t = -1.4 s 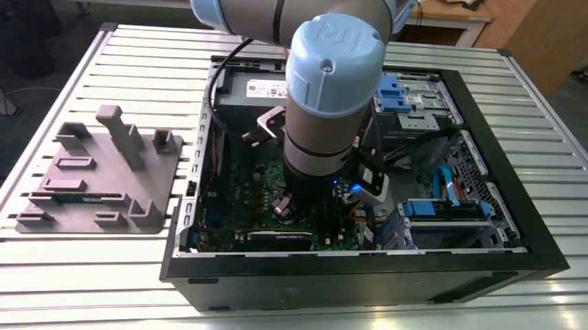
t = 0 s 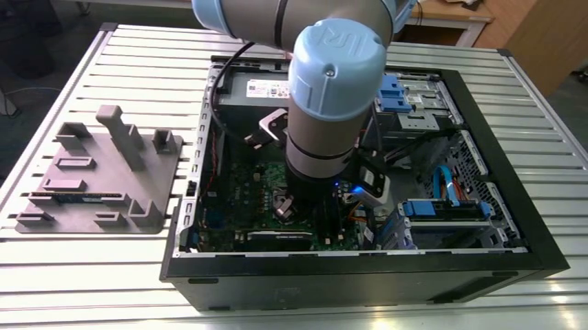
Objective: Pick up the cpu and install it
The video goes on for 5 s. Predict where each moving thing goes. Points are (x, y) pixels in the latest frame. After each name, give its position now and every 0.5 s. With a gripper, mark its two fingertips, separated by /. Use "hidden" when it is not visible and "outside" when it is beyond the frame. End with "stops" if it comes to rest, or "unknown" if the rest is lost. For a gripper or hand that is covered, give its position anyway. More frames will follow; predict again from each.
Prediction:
gripper: (309, 222)/(309, 222) (310, 222)/(310, 222) (310, 223)/(310, 223) (310, 224)/(310, 224) (310, 223)/(310, 223) (311, 220)/(311, 220) (311, 218)/(311, 218) (311, 218)/(311, 218) (307, 217)/(307, 217) (300, 216)/(300, 216) (297, 214)/(296, 214)

